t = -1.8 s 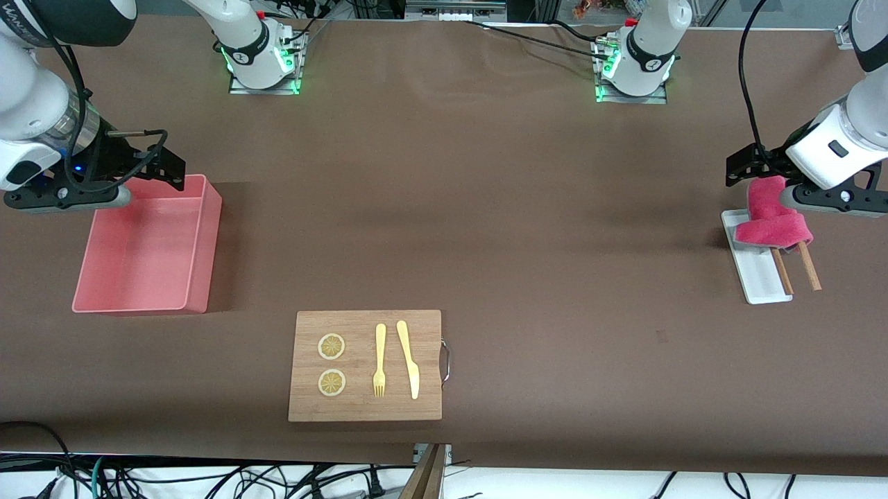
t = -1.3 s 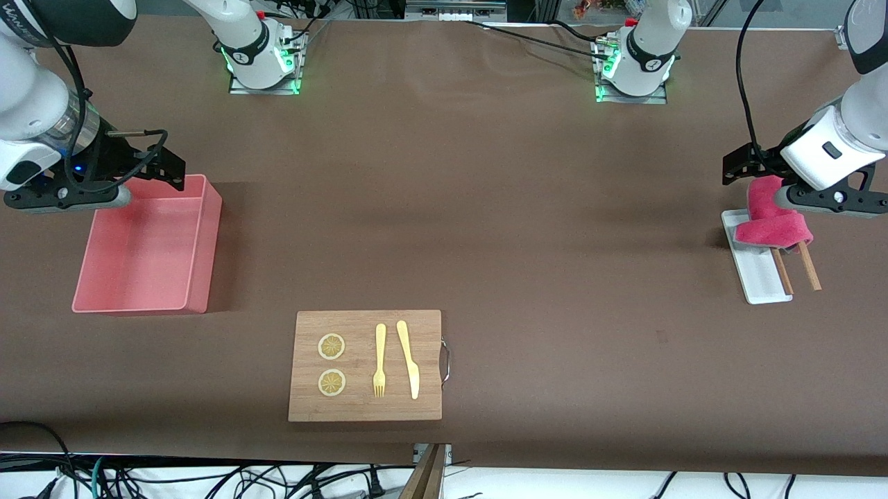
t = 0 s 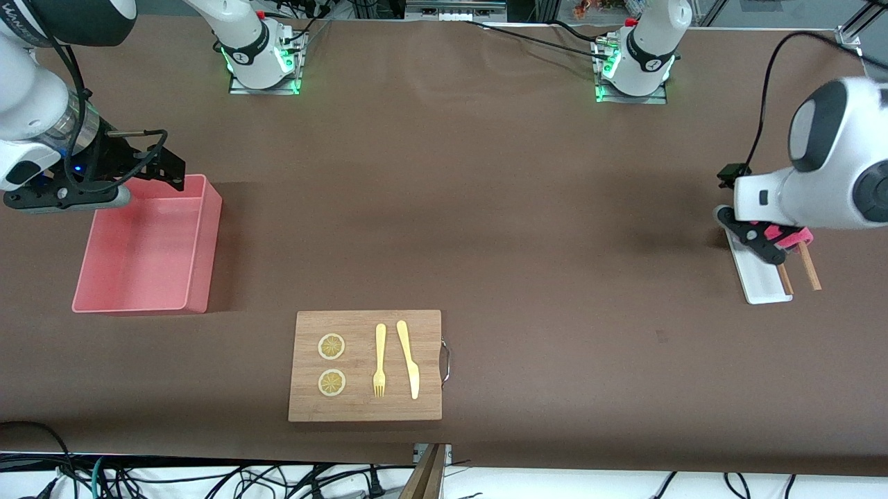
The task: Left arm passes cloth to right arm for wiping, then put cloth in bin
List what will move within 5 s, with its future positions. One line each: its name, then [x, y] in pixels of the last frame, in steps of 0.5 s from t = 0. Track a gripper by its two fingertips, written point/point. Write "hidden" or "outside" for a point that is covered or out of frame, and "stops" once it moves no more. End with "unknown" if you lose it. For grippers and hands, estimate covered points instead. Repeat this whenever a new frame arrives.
pink cloth: [773, 216] [773, 216] [773, 216] [753, 218] [705, 223] [656, 227] [597, 230] [520, 230] [457, 234] [446, 250] [459, 258]
robot's left gripper: [726, 184]/[762, 215] [739, 213]/[760, 248] [741, 215]/[758, 250] [746, 223]/[754, 244] [755, 234]/[755, 235] [717, 210]/[717, 211] [625, 204]/[625, 204] [509, 223]/[510, 223] [467, 216]/[468, 216] [463, 223]/[464, 222] [469, 233]/[470, 232]
robot's right gripper: [123, 191]/[179, 187] [123, 191]/[179, 187] [122, 191]/[179, 187] [122, 191]/[179, 187] [122, 191]/[178, 187] [122, 191]/[179, 187] [122, 192]/[178, 188] [111, 194]/[168, 191] [125, 184]/[179, 156] [253, 166]/[277, 114] [357, 200]/[363, 146]

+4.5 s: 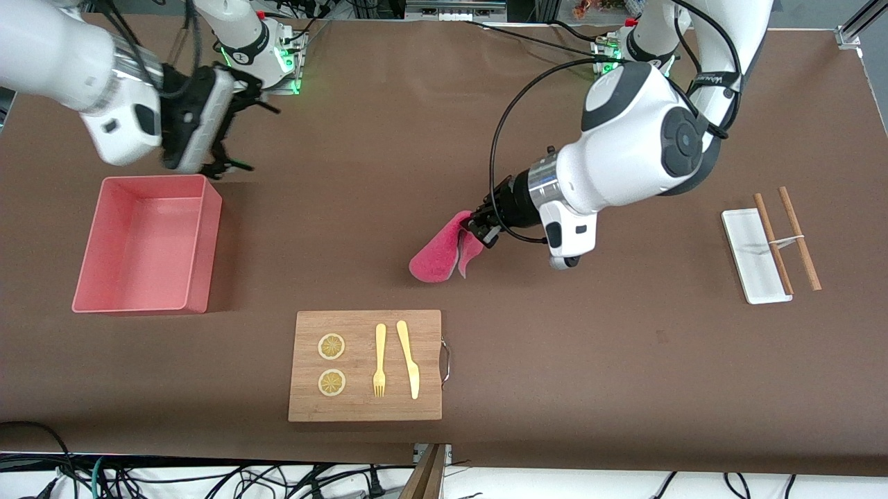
pink cloth: [445, 249] [459, 258] [459, 261] [460, 262] [462, 263] [464, 263] [471, 258] [471, 257] [467, 259] [428, 260] [368, 262]
robot's left gripper: [463, 222]/[463, 221] [469, 233]/[470, 232] [472, 236]/[473, 235] [474, 237]/[475, 236] [476, 239]/[477, 238] [478, 240]/[478, 239] [478, 240]/[479, 239] [479, 241]/[479, 240] [481, 245]/[483, 239] [491, 261]/[505, 224] [556, 233]/[590, 206]
robot's right gripper: [246, 167]/[271, 115] [352, 199]/[358, 144] [406, 231]/[405, 182] [430, 268]/[431, 223] [434, 299]/[438, 253] [456, 296]/[460, 252] [469, 286]/[472, 257] [473, 273]/[473, 272] [468, 275]/[468, 274] [445, 274]/[445, 273] [373, 262]/[373, 261]

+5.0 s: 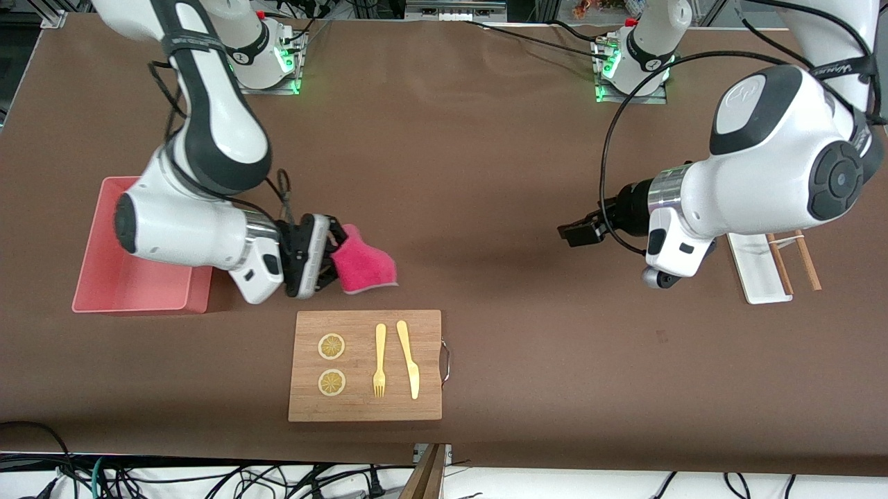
pink cloth: [362, 262] [296, 234] [256, 218] [231, 208] [234, 239] [253, 262] [293, 262] [355, 252] [386, 245] [353, 256] [293, 268]
robot's left gripper: [560, 230]/[596, 206] [631, 225]/[679, 221] [705, 224]/[760, 237] [737, 209]/[792, 228] stops
robot's right gripper: [364, 260]/[364, 259] [287, 219]/[287, 218] [247, 198]/[248, 197] [224, 193]/[225, 192] [227, 229]/[228, 229] [246, 251]/[247, 251] [295, 253]/[296, 253] [364, 237]/[365, 237] [393, 225]/[394, 226] [337, 246]/[338, 246] [262, 265]/[263, 265]

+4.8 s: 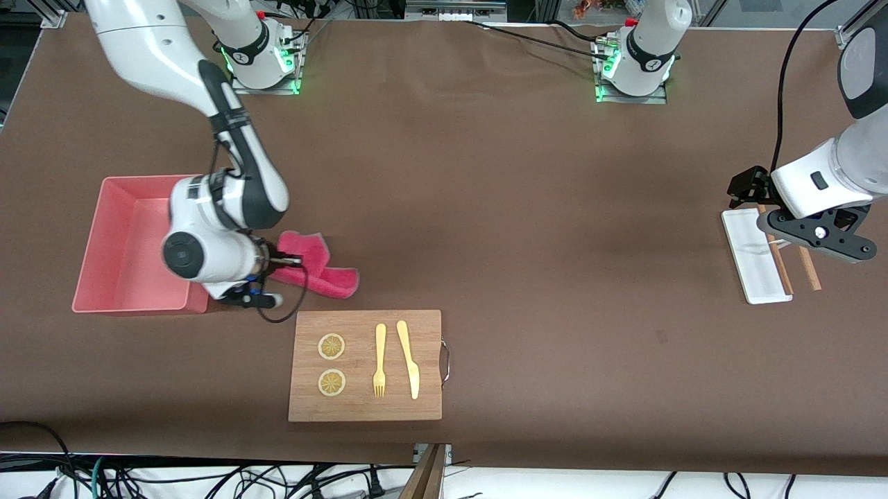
pink cloth: [312, 266] [256, 272] [199, 257] [136, 230] [113, 232] [137, 227] [166, 250] [172, 256] stops
robot's right gripper: [290, 260]/[291, 260] [234, 266]/[235, 266] [194, 248]/[195, 248] [122, 216]/[123, 216] [104, 218]/[105, 218] [129, 216]/[131, 216] [101, 224]/[134, 218] [91, 224]/[142, 213] [122, 202]/[175, 193] [139, 198]/[191, 190] [134, 198]/[187, 190]

